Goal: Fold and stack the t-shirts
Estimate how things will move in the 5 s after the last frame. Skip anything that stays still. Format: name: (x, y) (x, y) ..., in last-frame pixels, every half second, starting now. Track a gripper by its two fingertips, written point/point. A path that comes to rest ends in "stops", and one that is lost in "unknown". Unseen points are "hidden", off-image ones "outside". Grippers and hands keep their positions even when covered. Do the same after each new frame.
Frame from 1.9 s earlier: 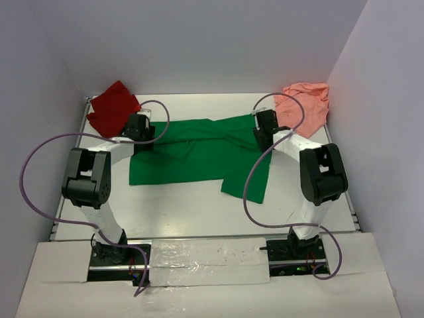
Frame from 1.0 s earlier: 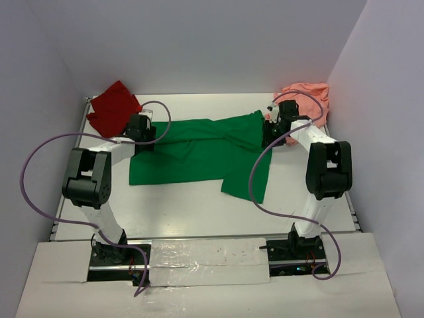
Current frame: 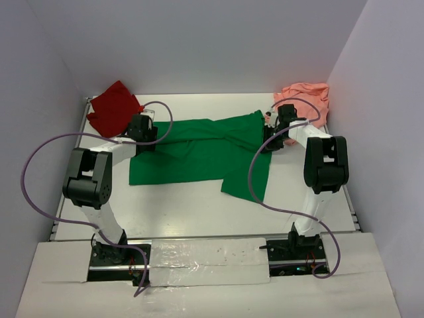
robot's right gripper: (262, 152)/(262, 152) (260, 147)/(260, 147) (254, 126)/(254, 126) (252, 123)/(252, 123) (258, 111)/(258, 111) (259, 103)/(265, 105) (240, 119)/(249, 120) (229, 128)/(238, 126) (236, 127)/(244, 124) (239, 126)/(247, 122) (236, 124)/(241, 121)

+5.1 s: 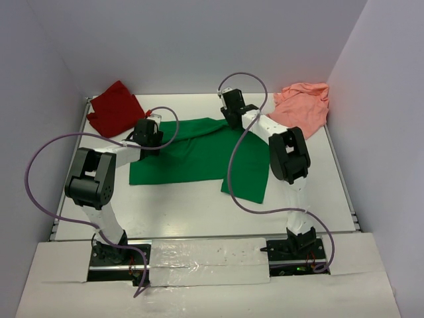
robot's right gripper: (235, 124)/(241, 121) (238, 128)/(238, 128) (242, 131)/(242, 131) (243, 120)/(243, 120) (240, 127)/(244, 124) (260, 118)/(266, 119) (248, 129)/(252, 133) (246, 125)/(248, 129) (244, 116)/(245, 119) (241, 115)/(242, 118) (235, 116)/(236, 118)

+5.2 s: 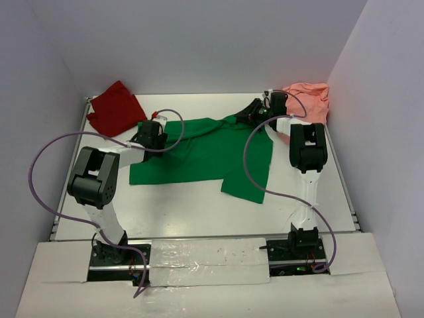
robot's left gripper: (144, 146)/(157, 150) (144, 146)/(157, 150) (144, 146)/(157, 150) (145, 146)/(158, 150) (147, 146)/(159, 150) (148, 147)/(160, 152) (146, 143)/(159, 148) (127, 154)/(140, 159) (124, 188)/(134, 194) (126, 183)/(137, 187) (128, 177)/(136, 180)
robot's right gripper: (235, 116)/(236, 118) (236, 119)/(236, 119) (236, 114)/(236, 114) (237, 107)/(237, 107) (239, 115)/(239, 115) (235, 135)/(236, 137) (224, 144)/(232, 146) (249, 122)/(260, 119) (259, 132)/(271, 129) stops

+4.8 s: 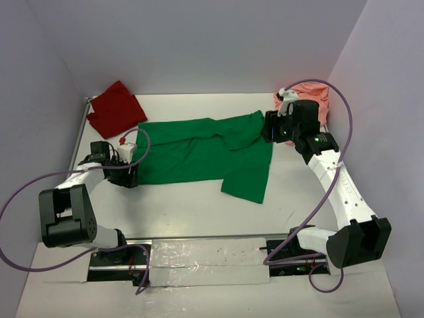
robot's right gripper: (261, 132)/(273, 129) (264, 133)/(276, 131) (267, 132)/(278, 130) (268, 134)/(280, 132) (271, 133)/(283, 130) (274, 133)/(286, 131) (275, 133)/(287, 131) (278, 132)/(291, 130) (278, 137)/(290, 133) (262, 183)/(269, 174) (258, 199)/(264, 190)

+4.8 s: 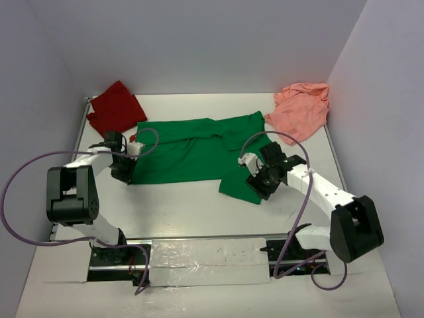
green t-shirt: (205, 153) (205, 153) (205, 153) (204, 153) (203, 152) (202, 150) (200, 144) (201, 141) stops
robot's left gripper: (131, 185)/(131, 185) (131, 185)/(131, 185) (131, 185)/(131, 185) (131, 184)/(131, 184) (133, 188)/(133, 188) (135, 175)/(135, 175) (136, 166)/(136, 166) (136, 157)/(136, 157) (133, 153)/(133, 153) (134, 144)/(134, 144) (130, 142)/(144, 145)
robot's right gripper: (259, 196)/(265, 187) (256, 202)/(262, 193) (256, 204)/(260, 199) (258, 198)/(258, 198) (253, 174)/(253, 174) (255, 150)/(255, 150) (257, 128)/(257, 128) (259, 119)/(259, 119) (267, 115)/(267, 115) (265, 120)/(265, 120) (260, 126)/(269, 121)

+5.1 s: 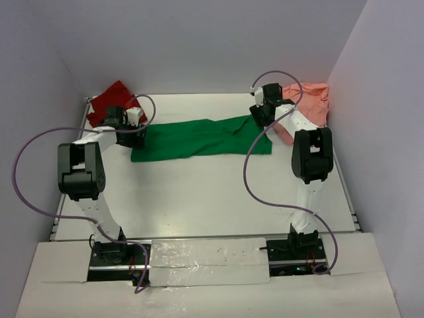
robot's left gripper: (129, 142)/(144, 146) (113, 121)/(130, 122) (120, 135)/(136, 137) (120, 134)/(137, 137) (121, 137)/(137, 140) (120, 136)/(136, 139) (121, 136)/(137, 138) (122, 136)/(137, 139) (122, 137)/(138, 139) (123, 138)/(139, 141) (136, 141)/(149, 145)
robot's right gripper: (259, 127)/(269, 122) (255, 122)/(262, 119) (241, 131)/(241, 131) (233, 140)/(233, 140) (227, 130)/(227, 130) (238, 114)/(238, 114) (232, 126)/(232, 126) (231, 138)/(231, 138) (234, 138)/(234, 138) (233, 129)/(233, 129) (228, 130)/(236, 126)

